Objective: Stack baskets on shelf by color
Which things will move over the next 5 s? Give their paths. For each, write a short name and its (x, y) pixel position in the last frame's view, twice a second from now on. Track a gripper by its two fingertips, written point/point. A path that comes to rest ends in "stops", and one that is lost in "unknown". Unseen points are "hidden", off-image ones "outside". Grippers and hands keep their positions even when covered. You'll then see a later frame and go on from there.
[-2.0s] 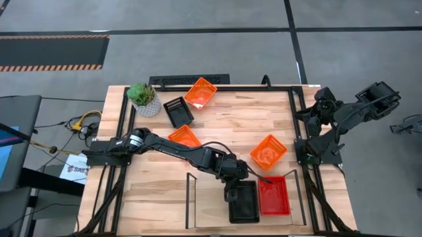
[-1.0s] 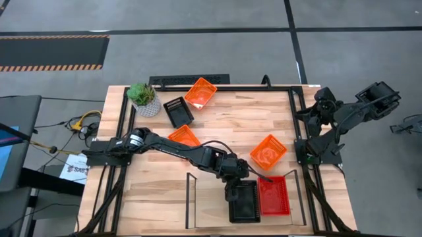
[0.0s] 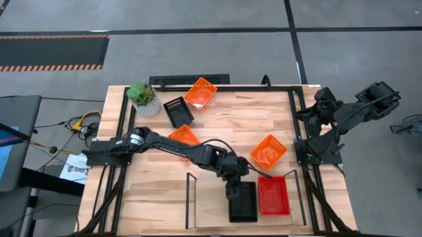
robot's left gripper: (240, 179)/(241, 185) (243, 155)/(245, 162) (236, 133)/(238, 141) (222, 116)/(225, 123) (218, 123)/(221, 130) (203, 107)/(208, 114) (206, 110)/(210, 115) (198, 114)/(202, 118) (187, 119)/(191, 123) (185, 123)/(189, 127) (187, 126)/(187, 126)
robot's right gripper: (293, 117)/(296, 114) (293, 117)/(296, 114) (263, 164)/(263, 160) (245, 194)/(244, 189) (236, 189)/(236, 184) (242, 181)/(241, 177) (267, 162)/(264, 158) stops

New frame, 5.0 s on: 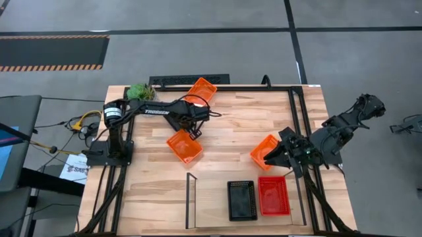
black plastic basket: (178, 116) (189, 120) (214, 144) (233, 170) (238, 183) (240, 191) (240, 194) stops
robot's left gripper: (187, 126)/(187, 126) (196, 124)/(196, 124) (226, 161)/(226, 161) (239, 192)/(239, 192) (242, 201)/(242, 201) (240, 212)/(240, 212) (240, 217)/(240, 217) (241, 211)/(241, 213) (241, 208)/(242, 216) (217, 186)/(219, 188) (223, 192)/(223, 192)
robot's right gripper: (265, 163)/(264, 159) (265, 163)/(264, 159) (264, 158)/(264, 153) (266, 156)/(267, 151) stops

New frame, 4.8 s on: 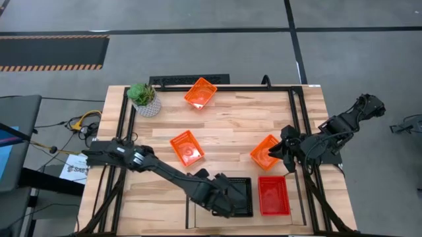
orange plastic basket: (187, 148) (187, 148) (187, 148) (187, 148) (187, 148) (187, 148) (189, 147) (203, 140) (215, 161) (216, 182) (211, 199)
robot's left gripper: (217, 189)/(217, 190) (229, 194)/(229, 194) (223, 179)/(224, 180) (195, 123)/(200, 129) (184, 129)/(188, 133) (178, 131)/(183, 137) (181, 136)/(181, 137) (194, 127)/(194, 127) (214, 133)/(214, 133) (211, 174)/(211, 174) (211, 181)/(211, 181)
robot's right gripper: (268, 155)/(269, 151) (268, 155)/(269, 151) (268, 154)/(269, 150) (268, 154)/(269, 149) (266, 146)/(268, 142) (265, 139)/(268, 136) stops

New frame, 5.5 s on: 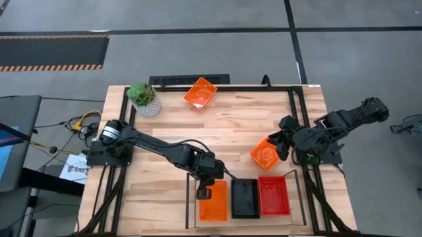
robot's left gripper: (214, 183)/(214, 183) (214, 185)/(214, 185) (214, 185)/(214, 186) (216, 182)/(215, 187) (215, 132)/(216, 139) (194, 97)/(194, 105) (182, 87)/(182, 94) (180, 94)/(178, 100) (179, 92)/(178, 99) (173, 93)/(173, 97) (178, 93)/(178, 96)
robot's right gripper: (266, 141)/(269, 137) (267, 142)/(269, 138) (267, 142)/(269, 138) (267, 142)/(269, 138) (267, 142)/(269, 138) (267, 142)/(269, 138) (267, 138)/(269, 135) (266, 132)/(269, 129) (266, 131)/(269, 128) stops

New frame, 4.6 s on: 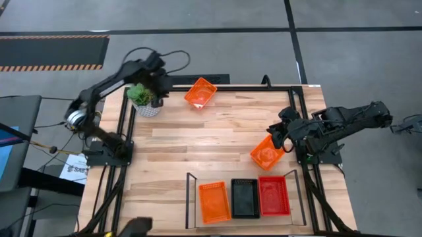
orange plastic basket: (200, 93) (200, 93) (200, 93) (200, 93) (195, 91) (198, 102) (207, 123) (216, 145) (220, 177) (216, 190) (210, 196)
robot's left gripper: (169, 94)/(169, 96) (180, 95)/(179, 98) (189, 96)/(187, 104) (189, 100)/(186, 107) (186, 103)/(186, 103) (181, 96)/(181, 96) (184, 94)/(184, 94) (209, 154)/(209, 154) (219, 200)/(219, 200) (212, 214)/(212, 214) (206, 215)/(206, 215)

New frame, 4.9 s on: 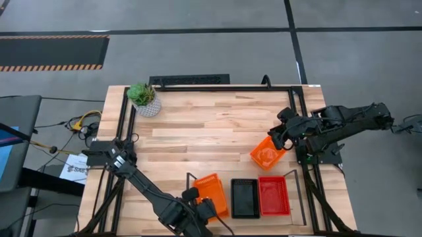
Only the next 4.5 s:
orange plastic basket: (268, 152) (268, 152) (268, 152) (268, 152) (268, 152) (269, 152) (270, 153) (272, 154) (255, 153) (225, 150)
robot's left gripper: (207, 215)/(207, 215) (207, 216)/(207, 216) (209, 208)/(211, 214) (213, 186)/(215, 192) (196, 161)/(199, 167) (196, 161)/(198, 167) (193, 149)/(196, 155) (193, 148)/(195, 155) (193, 149)/(195, 155) (196, 138)/(198, 144)
robot's right gripper: (267, 133)/(270, 130) (267, 133)/(270, 130) (267, 133)/(270, 130) (266, 134)/(269, 131) (260, 144)/(264, 141) (234, 151)/(237, 148) (250, 144)/(254, 141) (268, 148)/(272, 145) (241, 153)/(244, 150) (217, 137)/(220, 133)

